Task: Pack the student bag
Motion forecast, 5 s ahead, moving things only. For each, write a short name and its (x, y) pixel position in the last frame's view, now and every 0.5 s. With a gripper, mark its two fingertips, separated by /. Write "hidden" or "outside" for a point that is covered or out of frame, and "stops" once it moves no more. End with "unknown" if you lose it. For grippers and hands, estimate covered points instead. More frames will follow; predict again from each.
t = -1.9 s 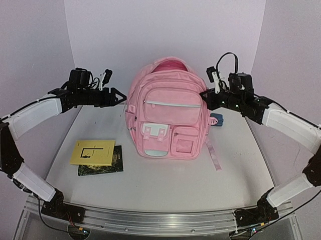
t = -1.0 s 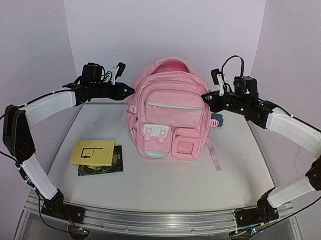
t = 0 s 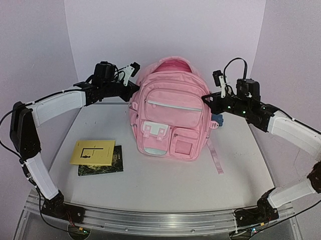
pink backpack: (171, 110) (171, 110) (170, 110) (167, 110) (164, 110) (165, 112) (166, 115) (167, 117) stops
robot's left gripper: (138, 88)/(138, 88) (138, 82)/(138, 82) (143, 71)/(143, 72) (149, 66)/(149, 66) (159, 65)/(159, 66) (169, 69)/(170, 70) (170, 71)/(171, 71) (176, 81)/(181, 88) (140, 62)/(154, 65) (136, 69)/(152, 69) (139, 74)/(155, 75)
robot's right gripper: (204, 98)/(204, 97) (202, 99)/(203, 98) (196, 100)/(197, 100) (190, 100)/(190, 100) (173, 102)/(174, 102) (169, 100)/(170, 100) (170, 102)/(173, 101) (178, 92)/(190, 92) (194, 78)/(208, 81) (178, 75)/(196, 80) (170, 75)/(188, 79)

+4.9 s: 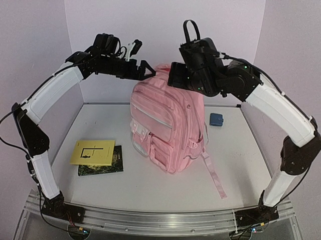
pink backpack: (168, 119) (171, 120) (175, 121) (182, 123) (182, 123) (183, 123) (184, 124) (185, 124) (186, 125) (183, 125) (180, 124)
robot's left gripper: (139, 73)/(155, 74) (141, 80)/(152, 81) (144, 86)/(144, 86) (142, 88)/(149, 90) (147, 82)/(156, 86) (153, 85)/(156, 86) (156, 87)/(156, 87) (153, 84)/(158, 87) (160, 80)/(163, 87) (165, 87)/(165, 87) (152, 86)/(152, 86)
robot's right gripper: (171, 74)/(190, 78) (177, 83)/(182, 84) (194, 85)/(197, 86) (195, 83)/(200, 85) (197, 83)/(200, 85) (201, 86)/(202, 86) (205, 89)/(205, 89) (210, 96)/(210, 96) (209, 97)/(209, 97) (210, 99)/(210, 99) (209, 106)/(209, 106)

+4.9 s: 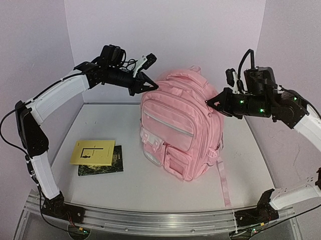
pink backpack: (182, 125) (173, 123) (164, 121) (161, 118) (161, 116) (160, 113) (158, 110) stops
robot's left gripper: (156, 87)/(156, 87) (142, 83)/(142, 83) (137, 82)/(137, 82) (134, 83)/(134, 83) (132, 83)/(132, 83) (134, 86)/(134, 86) (129, 95)/(135, 97) (111, 122)/(122, 121) (125, 133)/(132, 133) (129, 131)/(130, 132) (127, 134)/(128, 134)
robot's right gripper: (209, 103)/(209, 103) (207, 121)/(207, 121) (200, 138)/(200, 138) (198, 139)/(209, 141) (185, 126)/(199, 127) (196, 117)/(196, 117) (196, 104)/(197, 104) (190, 99)/(203, 100) (193, 97)/(208, 99) stops

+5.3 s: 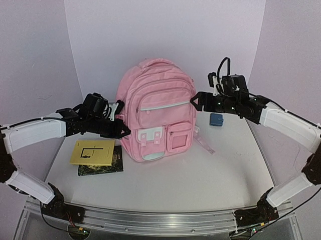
robot's left gripper: (128, 133)/(129, 133) (127, 133)/(132, 133) (128, 134)/(132, 134) (123, 136)/(129, 137) (124, 138)/(129, 138) (127, 136)/(129, 136) (128, 136)/(129, 136) (128, 121)/(129, 121) (138, 102)/(138, 102) (135, 102)/(135, 102) (134, 104)/(134, 104)
robot's right gripper: (192, 101)/(207, 102) (194, 108)/(208, 109) (194, 108)/(209, 109) (194, 108)/(209, 109) (194, 108)/(209, 109) (195, 107)/(210, 108) (196, 109)/(210, 110) (196, 108)/(211, 109) (180, 101)/(195, 96) (149, 114)/(163, 99) (137, 124)/(146, 111)

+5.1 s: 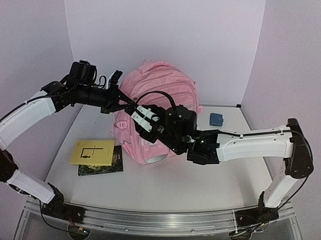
pink backpack: (155, 113) (155, 113) (155, 113) (155, 113) (155, 113) (157, 111) (158, 111) (161, 110) (167, 108) (178, 106) (178, 107)
robot's left gripper: (134, 104)/(134, 104) (134, 105)/(134, 105) (133, 105)/(133, 105) (122, 100)/(128, 96) (122, 102)/(132, 103) (132, 103)/(134, 104) (131, 103)/(132, 103) (131, 102)/(131, 103) (143, 96)/(144, 96) (137, 103)/(148, 105) (81, 144)/(93, 133)
robot's right gripper: (135, 118)/(143, 107) (134, 111)/(139, 104) (134, 107)/(136, 104) (138, 102)/(138, 102) (145, 89)/(145, 89) (166, 82)/(166, 82) (202, 88)/(202, 88) (206, 117)/(206, 117) (214, 121)/(214, 121) (221, 118)/(229, 124) (220, 117)/(231, 123)

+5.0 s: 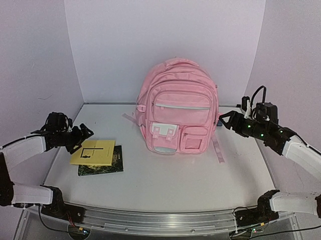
yellow book: (93, 152) (93, 152) (93, 152) (93, 151) (96, 142) (105, 131) (132, 131) (154, 132) (170, 107) (186, 82) (194, 69)
robot's left gripper: (81, 144)/(93, 133) (70, 163)/(76, 145) (74, 168)/(77, 154) (75, 161)/(76, 155) (72, 143)/(73, 141) (82, 116)/(82, 115) (111, 106)/(111, 106) (134, 111)/(134, 111) (138, 105)/(137, 105) (143, 90)/(145, 89) (153, 92)/(159, 95)
robot's right gripper: (220, 117)/(231, 123) (220, 118)/(231, 123) (220, 117)/(231, 123) (221, 111)/(232, 117) (223, 110)/(234, 116) (221, 97)/(233, 102) (192, 90)/(201, 93) (176, 102)/(181, 106) (175, 112)/(175, 113) (192, 91)/(193, 91) (227, 41)/(229, 41)

